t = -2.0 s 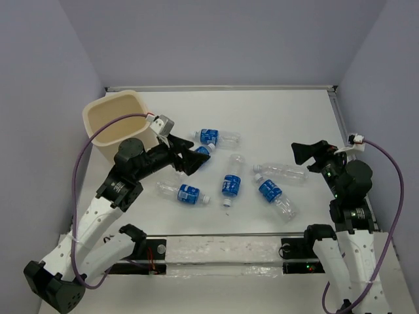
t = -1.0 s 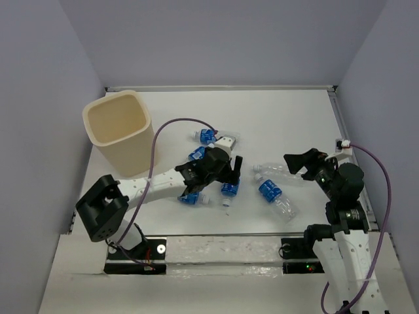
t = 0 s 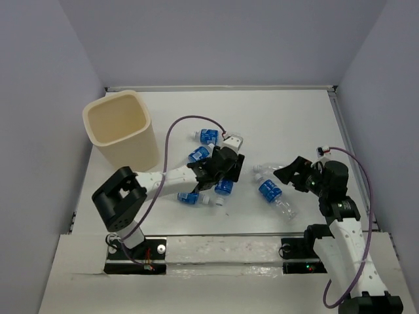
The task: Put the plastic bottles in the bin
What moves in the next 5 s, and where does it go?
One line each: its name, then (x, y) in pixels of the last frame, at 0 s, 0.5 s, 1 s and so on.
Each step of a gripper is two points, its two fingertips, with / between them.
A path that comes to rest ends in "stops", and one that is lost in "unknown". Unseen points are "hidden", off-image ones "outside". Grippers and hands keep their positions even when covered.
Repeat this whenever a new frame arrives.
blue-labelled plastic bottle: (227, 179) (211, 169) (203, 172) (190, 146) (151, 87) (100, 86) hidden hidden hidden hidden hidden
blue-labelled plastic bottle: (276, 197) (268, 201) (254, 206) (256, 201) (251, 186) (245, 182) (232, 163) (185, 118) (135, 83) (128, 134) hidden
robot's left gripper: (222, 165)/(237, 171) (209, 151)/(223, 158) (202, 157)/(216, 164) (193, 138)/(210, 141) (126, 70)/(145, 61) (89, 84)/(107, 75) (87, 92)/(113, 79) (104, 125)/(128, 116) (103, 153)/(124, 144) (103, 156)/(125, 148) (157, 142)/(177, 140)
robot's right gripper: (274, 171)/(287, 176) (258, 188)/(275, 192) (245, 193)/(267, 193) (251, 193)/(263, 193) (244, 179)/(255, 178) (237, 174)/(248, 172) (223, 155)/(233, 152) (176, 108)/(187, 104) (125, 74)/(135, 69) (111, 107)/(127, 96) (192, 94)/(207, 87)

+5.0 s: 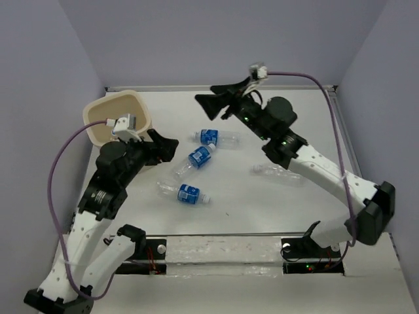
clear unlabelled plastic bottle: (282, 173) (282, 173) (282, 173) (282, 172) (260, 146) (160, 78) (110, 96) (105, 107) hidden hidden hidden
blue-labelled plastic bottle: (183, 192) (183, 192) (183, 192) (183, 192) (183, 192) (183, 192) (183, 192) (183, 193) (182, 195) (173, 189) (151, 162)
robot's left gripper: (157, 142)/(178, 140) (230, 154)/(250, 164) (276, 158)/(287, 178) (288, 169)/(293, 184) (280, 148)/(287, 163) (147, 60)/(166, 64) (88, 89)/(104, 79) (89, 108)/(107, 94) (89, 101)/(111, 86) (111, 120)/(135, 116) (119, 125)/(145, 143)
robot's right gripper: (193, 95)/(207, 87) (265, 151)/(281, 152) (340, 147)/(351, 152) (334, 151)/(347, 156) (312, 151)/(326, 151) (236, 154)/(250, 149) (174, 195)/(186, 179) (166, 197)/(176, 179) (162, 200)/(170, 182) (160, 198)/(164, 190) (135, 160)/(142, 150)

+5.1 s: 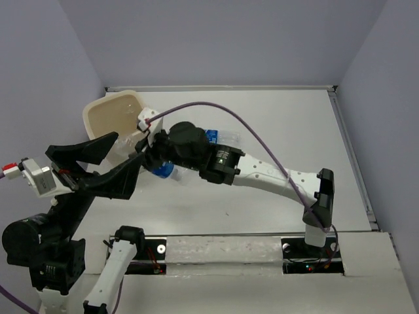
blue-labelled plastic bottle: (149, 158) (122, 90) (126, 126) (126, 126) (126, 126) (126, 126) (126, 126) hidden hidden hidden hidden
blue-labelled plastic bottle: (194, 162) (194, 162) (194, 162) (194, 162) (194, 164) (194, 164) (197, 162) (159, 122) (109, 85) hidden (112, 116)
robot's left gripper: (119, 127)/(145, 146) (131, 137)/(153, 157) (136, 139)/(158, 154) (171, 139)/(190, 144) (194, 141)/(215, 150) (196, 148)/(212, 160) (197, 152)/(210, 161) (172, 99)/(192, 105) (88, 88)/(107, 77) (92, 108)/(115, 93) (81, 114)/(106, 102)
robot's right gripper: (132, 152)/(139, 143) (110, 81)/(118, 74) (110, 107)/(126, 93) (220, 105)/(236, 100) (255, 149)/(270, 148) (261, 153)/(277, 152) (258, 154)/(275, 153) (240, 153)/(257, 148) (214, 148)/(230, 137) (204, 142)/(216, 125) (200, 145)/(207, 127)

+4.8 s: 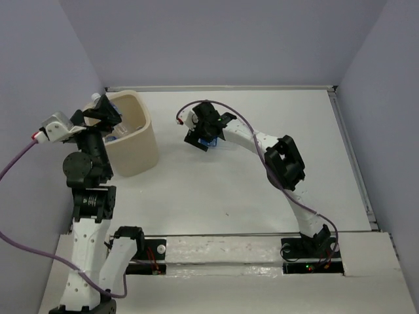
blue-labelled plastic bottle: (215, 140) (215, 142) (198, 92) (145, 95) (126, 107) (126, 107) (126, 108) (127, 111) (127, 116) (124, 111) (125, 105)
robot's left gripper: (81, 107)/(105, 93) (97, 117)/(123, 108) (112, 115)/(136, 118) (121, 118)/(144, 128) (124, 121)/(147, 131) (124, 121)/(147, 130) (123, 121)/(146, 130) (113, 120)/(138, 127) (106, 122)/(133, 126) (105, 122)/(132, 127) (108, 122)/(135, 126)
robot's right gripper: (201, 144)/(209, 126) (201, 142)/(205, 131) (180, 90)/(190, 77) (131, 77)/(134, 65) (117, 102)/(119, 90) (116, 99)/(121, 88) (114, 115)/(125, 100) (115, 124)/(129, 107) (115, 115)/(132, 97) (112, 101)/(122, 92) (113, 98)/(123, 89)

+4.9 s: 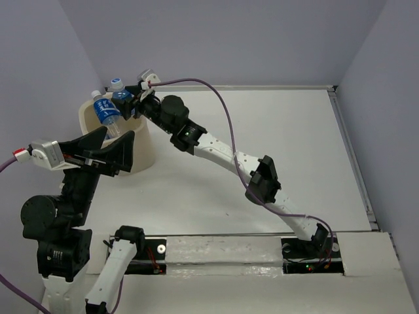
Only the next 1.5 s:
robot's left gripper: (107, 122)/(134, 126) (109, 122)/(136, 126) (111, 123)/(136, 126) (137, 137)/(159, 147)
robot's right gripper: (111, 100)/(123, 89) (113, 118)/(131, 103) (122, 108)/(139, 88) (209, 139)/(229, 126)

